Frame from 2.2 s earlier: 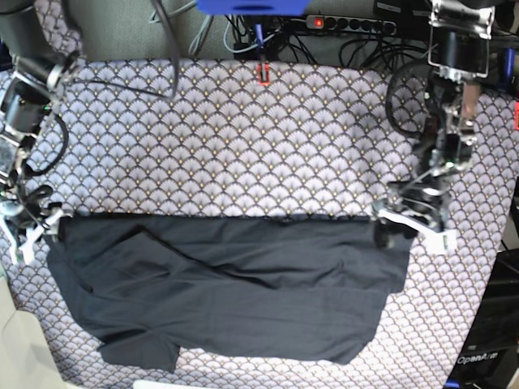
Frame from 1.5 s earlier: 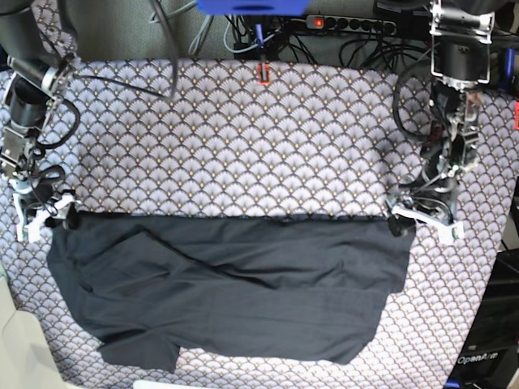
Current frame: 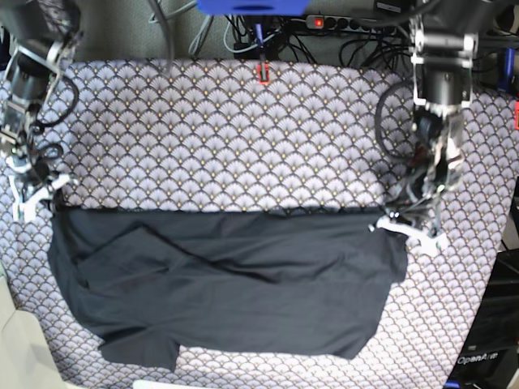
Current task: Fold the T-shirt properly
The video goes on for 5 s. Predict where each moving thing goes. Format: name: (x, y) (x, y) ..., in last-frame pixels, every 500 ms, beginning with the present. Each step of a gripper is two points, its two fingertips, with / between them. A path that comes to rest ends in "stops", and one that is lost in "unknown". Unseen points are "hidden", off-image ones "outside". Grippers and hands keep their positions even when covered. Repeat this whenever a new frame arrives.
dark grey T-shirt: (224, 280) (224, 248) (224, 206) (230, 182) (232, 175) stops
robot's left gripper: (389, 233)/(388, 234) (414, 211)/(413, 211) (420, 170)/(419, 171) (434, 124)/(433, 125) (434, 126)/(420, 129) (471, 134)/(440, 139) (476, 170)/(436, 179) (478, 186)/(437, 196) (479, 189)/(438, 198) (476, 199)/(435, 209) (451, 264)/(414, 283)
robot's right gripper: (65, 205)/(62, 205) (68, 164)/(65, 164) (38, 114)/(36, 114) (49, 95)/(47, 94) (51, 87)/(40, 86) outside (25, 211)/(4, 206) (70, 228)/(50, 224) (88, 231)/(67, 229) (91, 226)/(78, 226) (89, 225)/(87, 225)

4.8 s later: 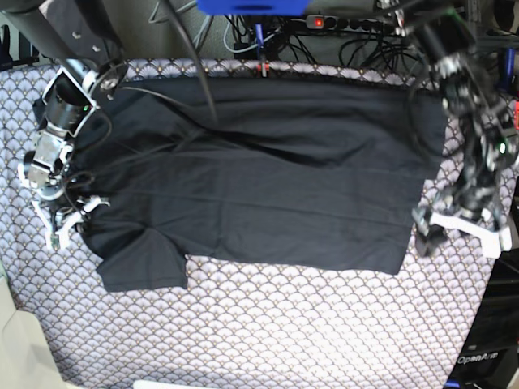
dark grey T-shirt: (232, 174) (232, 174) (232, 174) (232, 174) (232, 170) (231, 160) (232, 151) (229, 134) (228, 126) stops
robot's left gripper: (459, 237)/(420, 253) (422, 268)/(383, 280) (411, 264)/(374, 279) (379, 263)/(366, 266) (375, 248)/(374, 248) (398, 240)/(396, 240) (408, 221)/(406, 221) (426, 185)/(425, 185) (435, 177)/(433, 177) (435, 161)/(433, 161) (430, 148)/(429, 148)
robot's right gripper: (89, 226)/(87, 226) (89, 223)/(87, 223) (88, 221)/(85, 221) (89, 221)/(87, 222) (80, 209)/(78, 209) (66, 215)/(63, 215) (58, 179)/(55, 179) (58, 146)/(55, 146) (50, 139)/(48, 139) (60, 116)/(57, 116) (66, 102)/(63, 102)

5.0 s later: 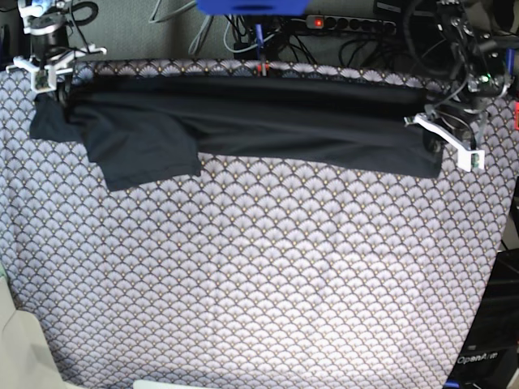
robot's left gripper: (430, 148)/(429, 148) (434, 138)/(426, 138) (430, 128)/(402, 123) (428, 121)/(394, 112) (428, 122)/(393, 113) (455, 122)/(421, 117) (471, 111)/(437, 109) stops
robot's right gripper: (66, 102)/(63, 102) (71, 88)/(69, 88) (74, 80)/(66, 81) (67, 78)/(56, 79) (60, 75)/(33, 76) (24, 96)/outside (70, 150)/(40, 151) (100, 169)/(72, 174) (116, 165)/(89, 168) (131, 160)/(105, 162) (123, 163)/(121, 163)

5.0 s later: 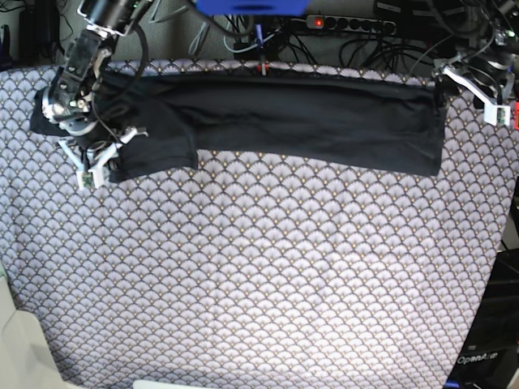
robot's left gripper: (471, 107)/(437, 104) (471, 107)/(437, 104) (473, 108)/(439, 105) (473, 109)/(439, 106) (473, 109)/(439, 106) (481, 112)/(447, 108) (480, 112)/(446, 108) (481, 120)/(447, 116) (487, 121)/(455, 123) (456, 138)/(424, 137) (440, 139)/(409, 138)
robot's right gripper: (123, 163)/(121, 163) (104, 157)/(102, 158) (124, 121)/(122, 122) (73, 120)/(71, 120) (72, 108)/(70, 108) (97, 98)/(95, 98) (83, 98)/(76, 99) (61, 98)/(53, 99) stops

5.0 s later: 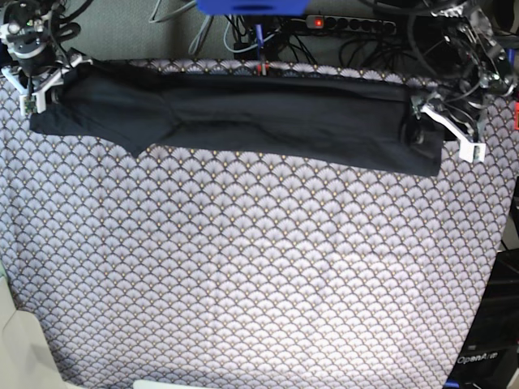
dark grey T-shirt: (232, 115) (232, 115) (232, 115) (212, 115) (193, 114) (175, 112) (171, 110) (168, 108) stops
robot's left gripper: (440, 139)/(409, 138) (439, 140)/(409, 140) (412, 136)/(409, 136) (376, 150)/(373, 149) (281, 144)/(278, 142) (228, 146)/(224, 145) (193, 115)/(189, 114) (175, 119)/(172, 117) (185, 124)/(159, 115) (232, 138)/(231, 138) (263, 136)/(263, 136)
robot's right gripper: (61, 99)/(53, 100) (61, 104)/(53, 105) (65, 98)/(57, 99) (66, 98)/(65, 98) (66, 98)/(65, 98) (66, 98)/(65, 98) (66, 98)/(65, 98) (66, 98)/(65, 98) (66, 98)/(65, 98) (57, 101)/(56, 101) (30, 102)/(17, 102)

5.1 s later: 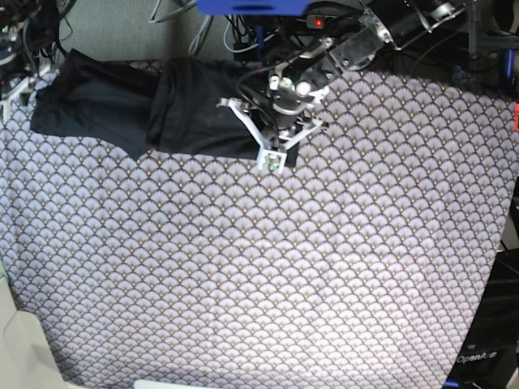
dark grey T-shirt: (168, 106) (168, 106) (168, 106) (168, 106) (168, 106) (168, 106) (168, 107) (168, 112) (170, 112) (170, 113) (179, 113)
robot's left gripper: (263, 136)/(263, 136) (262, 136)/(262, 136) (261, 136)/(261, 136) (261, 137)/(261, 136) (261, 140)/(261, 140) (271, 150)/(270, 150) (266, 153)/(265, 153) (266, 151)/(266, 151) (302, 166)/(302, 166) (317, 148)/(316, 148) (363, 147)/(363, 147)
robot's right gripper: (28, 104)/(15, 104) (38, 107)/(26, 107) (28, 106)/(16, 105) (24, 114)/(3, 117) (44, 112)/(23, 115) (56, 109)/(26, 113) (70, 109)/(42, 112) (68, 115)/(42, 115) (56, 116)/(53, 116) (73, 131)/(70, 132) (92, 136)/(89, 137)

